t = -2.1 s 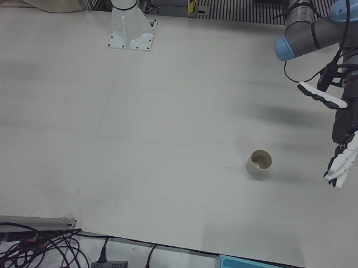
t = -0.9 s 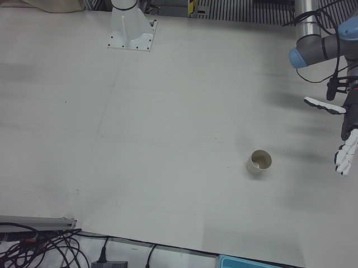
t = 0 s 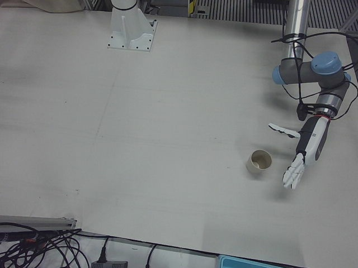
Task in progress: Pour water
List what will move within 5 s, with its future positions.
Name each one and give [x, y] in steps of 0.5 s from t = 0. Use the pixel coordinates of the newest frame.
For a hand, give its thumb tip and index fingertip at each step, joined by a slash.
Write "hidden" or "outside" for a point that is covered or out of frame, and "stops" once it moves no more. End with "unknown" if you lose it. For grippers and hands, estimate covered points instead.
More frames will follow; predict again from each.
beige cup: [259, 161] [259, 161] [259, 161] [259, 161] [258, 161] [255, 159] [251, 157] [250, 157] [250, 158] [241, 154] [212, 138]
right robot hand: [269, 125]/[284, 186] [263, 131]/[279, 189] [260, 134]/[276, 190] [254, 137]/[271, 190] [249, 139]/[265, 188] [245, 139]/[257, 180] [241, 139]/[249, 171] [239, 144]/[245, 167] [237, 148]/[243, 167] [228, 144]/[234, 163] [200, 128]/[204, 149]

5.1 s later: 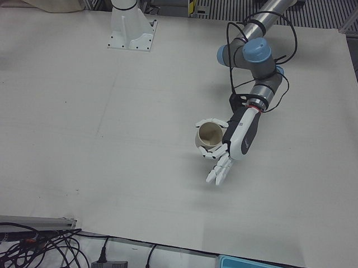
beige cup: [209, 136] [204, 131] [199, 126] [199, 123] [202, 124] [203, 125] [176, 122] [126, 109] [83, 98] [69, 92] [55, 86]
right robot hand: [196, 126]/[200, 147] [190, 120]/[194, 142] [185, 115]/[189, 137] [184, 112]/[189, 135] [186, 113]/[191, 136] [187, 114]/[192, 137] [162, 111]/[164, 135] [119, 101]/[115, 123] [81, 92]/[71, 113] [68, 86]/[56, 106] [56, 81]/[42, 99]

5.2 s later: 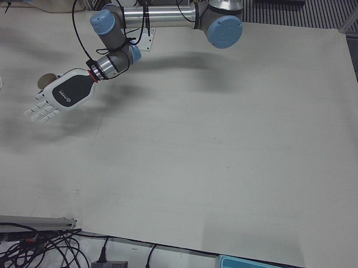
beige cup: [50, 83] [50, 91] [50, 99] [80, 113] [123, 125] [166, 136] [208, 148] [221, 154] [225, 157] [229, 160] [232, 162]
right robot hand: [51, 79]/[36, 96] [50, 86]/[37, 105] [49, 93]/[37, 113] [76, 104]/[68, 128] [117, 116]/[112, 138] [159, 129]/[156, 149] [200, 141]/[199, 159] [213, 145]/[213, 166] [217, 143]/[222, 175] [220, 140]/[230, 184] [227, 136]/[243, 191]

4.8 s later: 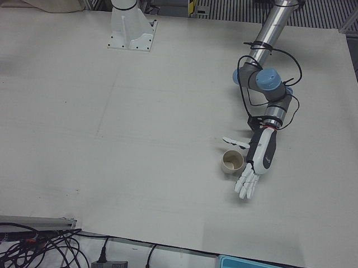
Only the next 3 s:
right robot hand: [223, 138]/[236, 190] [235, 132]/[259, 195] [247, 126]/[281, 200] [256, 119]/[300, 202] [257, 113]/[303, 198] [256, 112]/[300, 198] [255, 112]/[299, 198]

